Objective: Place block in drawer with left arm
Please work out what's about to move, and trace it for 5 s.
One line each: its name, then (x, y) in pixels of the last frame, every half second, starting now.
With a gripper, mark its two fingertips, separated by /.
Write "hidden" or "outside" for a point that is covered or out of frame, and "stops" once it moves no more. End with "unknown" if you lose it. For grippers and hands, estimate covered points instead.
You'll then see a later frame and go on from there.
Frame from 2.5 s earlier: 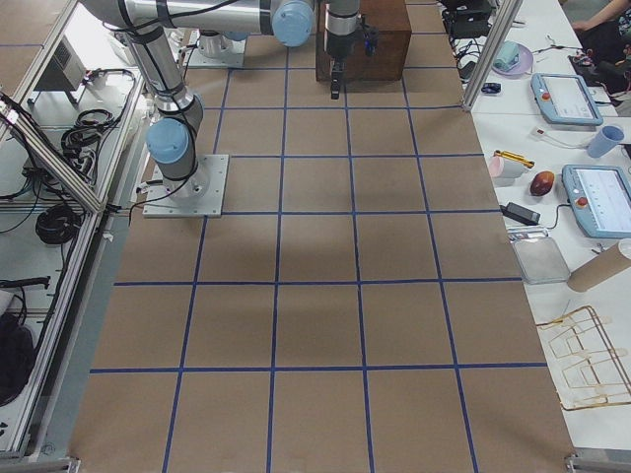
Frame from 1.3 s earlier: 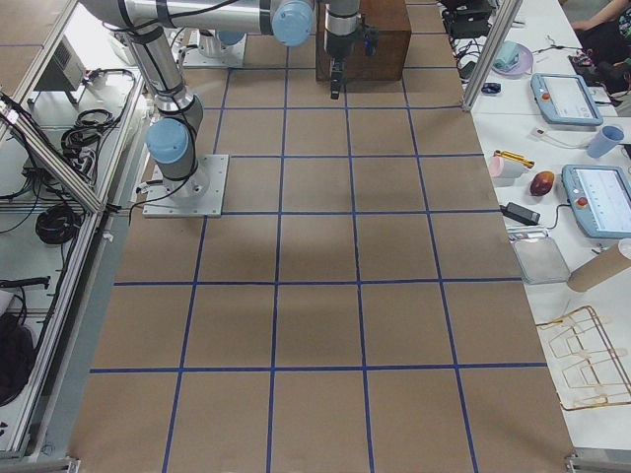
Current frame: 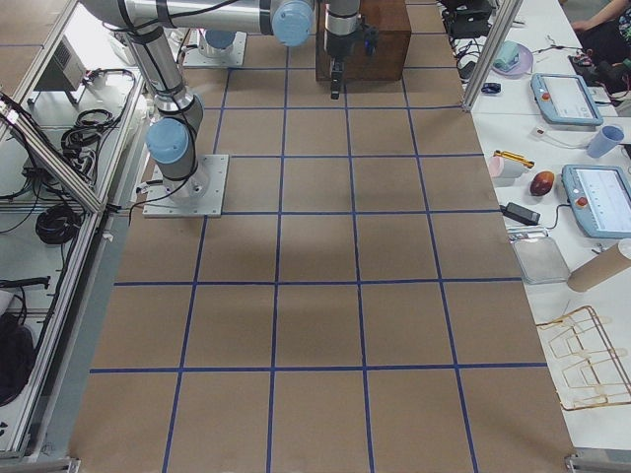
robot's left gripper: outside outside/(347, 2) outside/(348, 4) outside outside outside outside outside outside stops

